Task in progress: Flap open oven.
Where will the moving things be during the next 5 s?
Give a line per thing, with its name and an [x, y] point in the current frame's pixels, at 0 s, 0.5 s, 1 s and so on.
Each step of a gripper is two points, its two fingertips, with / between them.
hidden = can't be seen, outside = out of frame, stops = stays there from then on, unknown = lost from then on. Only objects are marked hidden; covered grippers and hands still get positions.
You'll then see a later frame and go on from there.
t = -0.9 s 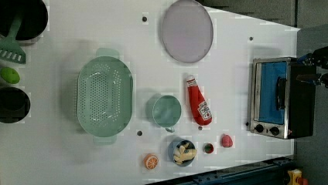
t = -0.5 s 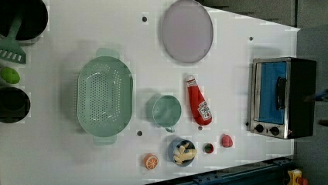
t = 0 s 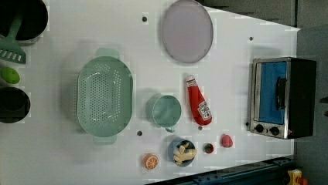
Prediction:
blue oven door with black handle: [272, 92] [272, 92] [272, 92] [272, 92] [272, 92] [272, 92] [271, 92] [263, 92] [253, 92] [244, 91] [244, 91]
robot gripper: outside outside [299, 111]/[302, 112] [293, 107]/[296, 108] [286, 98]/[289, 99] [280, 96]/[284, 96] [276, 95]/[280, 96] [263, 94]/[266, 95] [247, 94]/[250, 95] [234, 92]/[238, 93] [239, 82]/[243, 85]

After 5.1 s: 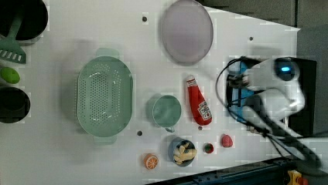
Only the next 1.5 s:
robot gripper: [242, 77]/[247, 82] [262, 69]/[266, 74] [287, 89]/[290, 92] [302, 97]/[305, 100]

